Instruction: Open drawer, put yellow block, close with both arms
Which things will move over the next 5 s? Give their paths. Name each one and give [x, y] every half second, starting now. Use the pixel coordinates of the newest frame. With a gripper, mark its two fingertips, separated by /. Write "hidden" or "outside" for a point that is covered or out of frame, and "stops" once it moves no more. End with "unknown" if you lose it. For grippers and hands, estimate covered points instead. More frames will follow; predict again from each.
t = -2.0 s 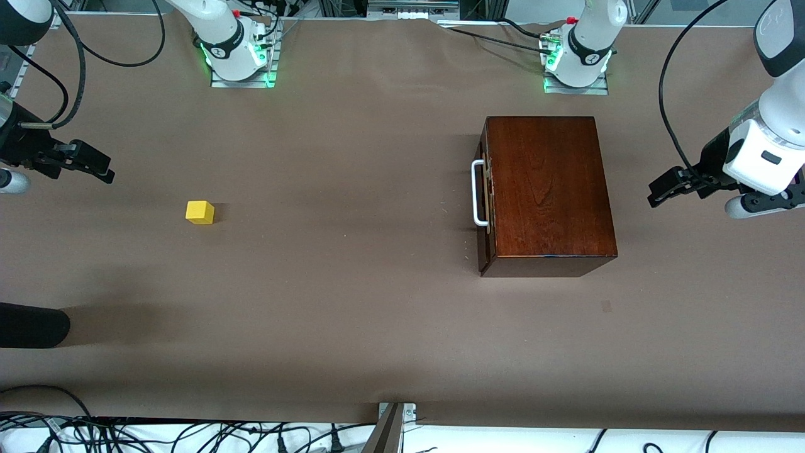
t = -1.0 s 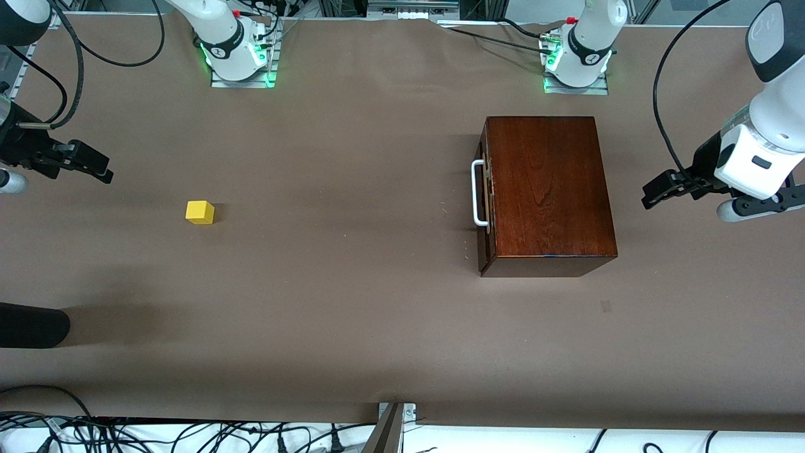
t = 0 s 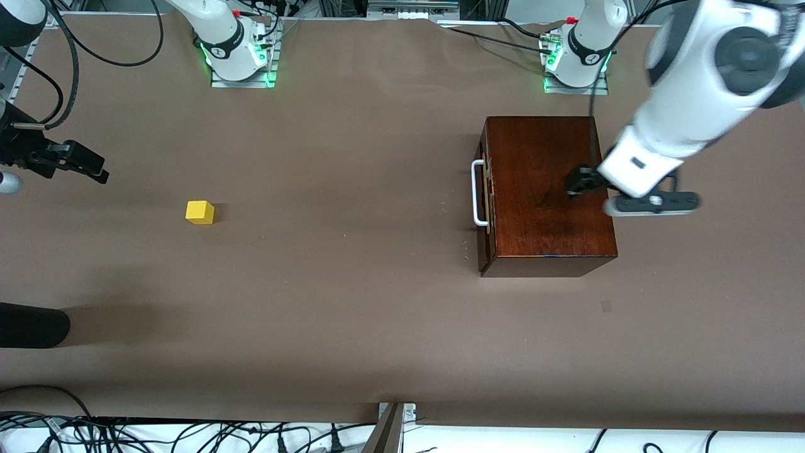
wooden drawer with white handle: [531, 194] [531, 194] [531, 194] [531, 194] [530, 194] [528, 194] [525, 194] [509, 194] [497, 194] [490, 194] [482, 194]
robot's left gripper: [570, 196]/[617, 194] [487, 180]/[531, 178] [439, 173]/[476, 168] [436, 195]/[471, 191] [446, 207]/[480, 202] [446, 207]/[479, 201] [434, 204]/[467, 198] [416, 206]/[449, 198] [404, 205]/[437, 198] [397, 206]/[430, 198] [387, 205]/[421, 198]
robot's right gripper: [55, 174]/[104, 179] [55, 174]/[104, 179] [55, 174]/[104, 179] [52, 180]/[101, 186] [57, 190]/[106, 196] [58, 191]/[106, 196] [57, 191]/[105, 196] [58, 191]/[106, 196] [60, 191]/[108, 196] stops

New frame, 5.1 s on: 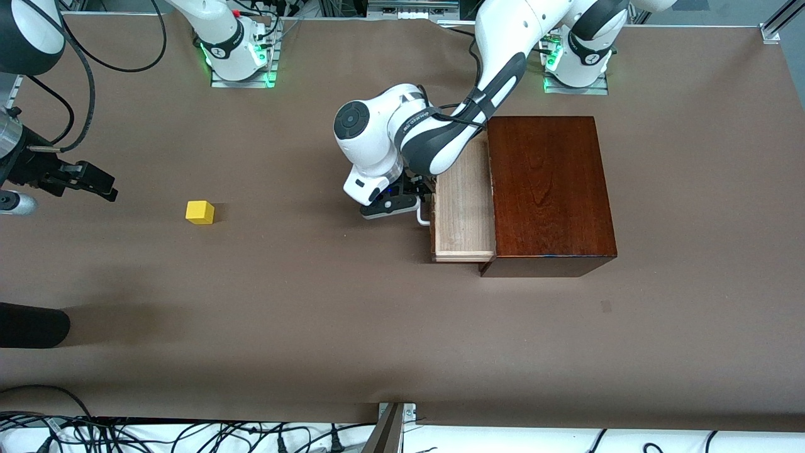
robot's left gripper: [387, 205]/[421, 198] [376, 202]/[411, 195] [370, 198]/[405, 192] [378, 198]/[413, 191] [378, 183]/[417, 174] [440, 209]/[484, 194] [530, 200]/[577, 188] [614, 200]/[664, 190] [629, 187]/[679, 177] [632, 156]/[683, 148] [642, 159]/[690, 154]
robot's right gripper: [64, 192]/[112, 197] [64, 192]/[113, 196] [65, 192]/[113, 197] [65, 192]/[113, 197] [65, 192]/[113, 197] [65, 192]/[113, 197] [66, 192]/[114, 197] [80, 200]/[126, 205] [117, 212]/[158, 215] [148, 212]/[184, 212] [165, 211]/[199, 211]

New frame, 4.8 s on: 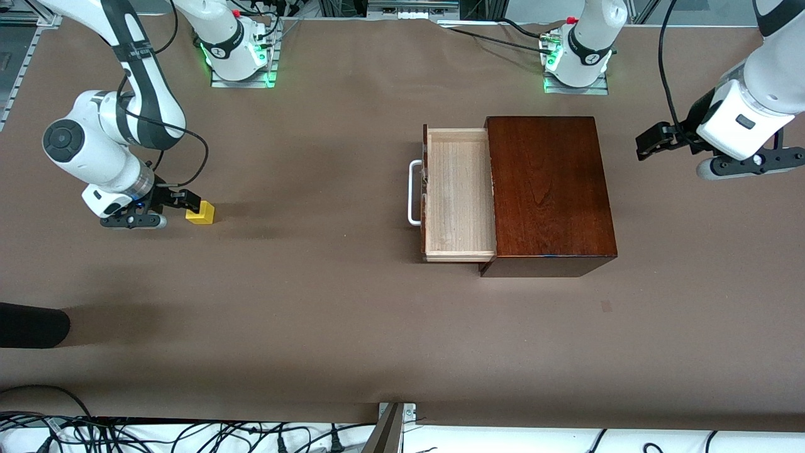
yellow block: [200, 213] [200, 213] [200, 213] [202, 213] [205, 214] [219, 216] [251, 205] [300, 185] [356, 165] [395, 157] [430, 153]
robot's left gripper: [640, 154]/[690, 149] [645, 162]/[693, 157] [649, 166]/[697, 161] [648, 174]/[696, 170] [650, 184]/[699, 180] [665, 201]/[712, 194] [669, 201]/[717, 193] [669, 191]/[718, 184] [678, 190]/[727, 182] [690, 192]/[739, 182] [679, 189]/[728, 181]
robot's right gripper: [161, 210]/[196, 210] [171, 215]/[204, 215] [179, 214]/[210, 214] [189, 213]/[208, 213] [196, 216]/[215, 215] [205, 219]/[226, 215] [240, 208]/[263, 202] [284, 191]/[308, 182] [342, 168]/[366, 157] [403, 153]/[423, 139] [423, 160]/[439, 143]

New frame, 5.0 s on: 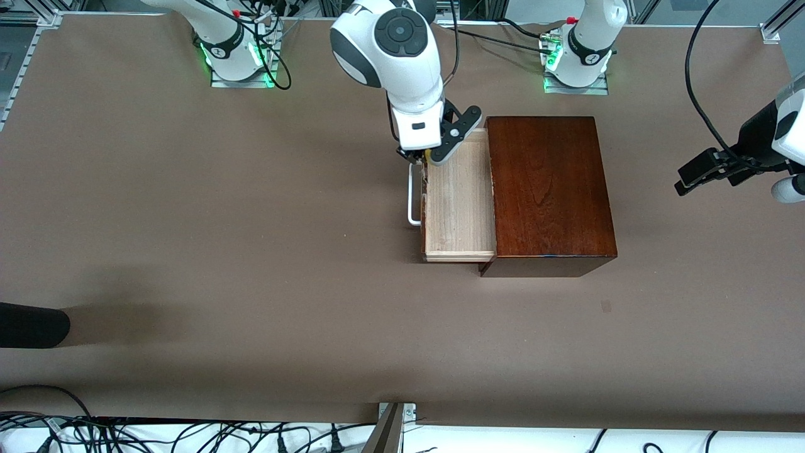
yellow block: [429, 152] [451, 161] [450, 175] [449, 180] stops
robot's left gripper: [679, 189]/[728, 181] [684, 190]/[732, 180] [681, 187]/[730, 177] [695, 177]/[747, 167] [698, 173]/[754, 162] [702, 180]/[753, 167] [701, 181]/[752, 169] [693, 189]/[743, 177] [685, 189]/[733, 178] [687, 189]/[734, 178] [670, 184]/[720, 178]
robot's right gripper: [423, 160]/[438, 142] [449, 171]/[456, 152] [449, 187]/[451, 167] [449, 194]/[450, 175] [446, 196]/[447, 177] [449, 197]/[449, 179] [450, 200]/[451, 169] [449, 190]/[451, 157] [412, 198]/[422, 161] [309, 231]/[334, 193] [216, 241]/[253, 207]

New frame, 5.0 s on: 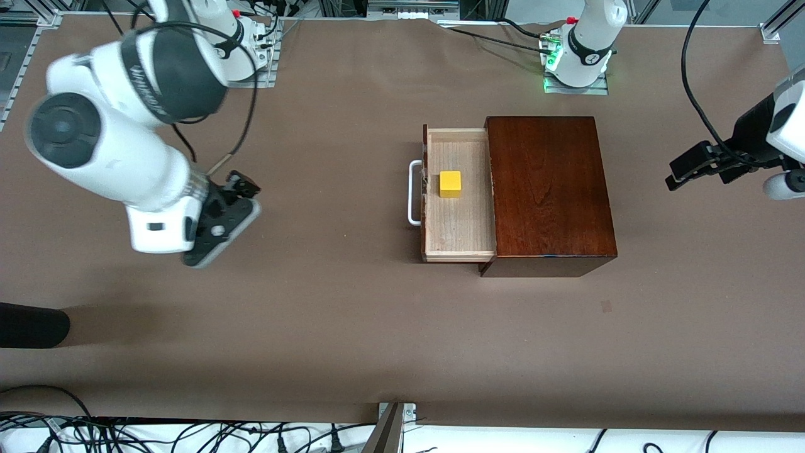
robot's left gripper: [671, 185]/[721, 178] [638, 174]/[689, 175] [561, 157]/[610, 153] [491, 160]/[534, 144] [446, 172]/[481, 149] [405, 179]/[431, 151] [384, 185]/[407, 156] [378, 185]/[388, 174] [399, 199]/[399, 199] [402, 204]/[402, 204] [406, 208]/[406, 208]
robot's right gripper: [220, 241]/[255, 207] [157, 209]/[203, 190] [102, 183]/[150, 177] [69, 172]/[118, 175] [69, 174]/[116, 178] [64, 173]/[111, 178] [58, 171]/[106, 176] [54, 171]/[102, 176] stops

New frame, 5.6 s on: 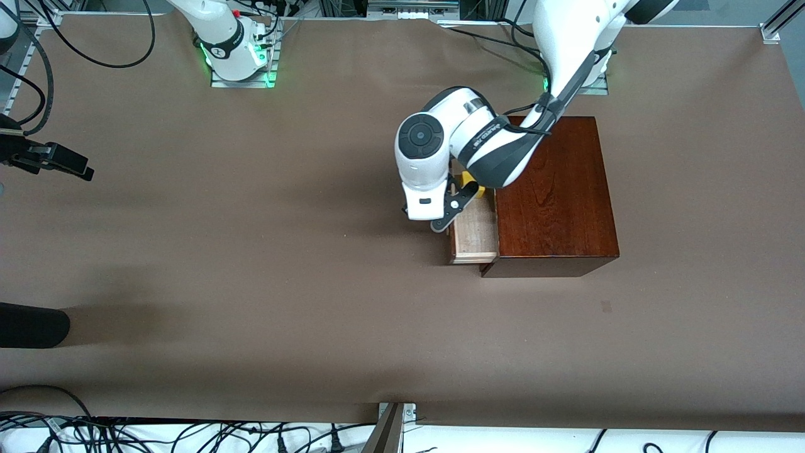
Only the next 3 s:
wooden drawer with white handle: [498, 194] [519, 194] [530, 194] stops
robot's left gripper: [425, 204]/[426, 204] [479, 215]/[479, 215] [481, 214]/[481, 213] [466, 186]/[470, 183] [494, 179]/[525, 161] [557, 165]/[605, 149] [641, 163]/[691, 157]

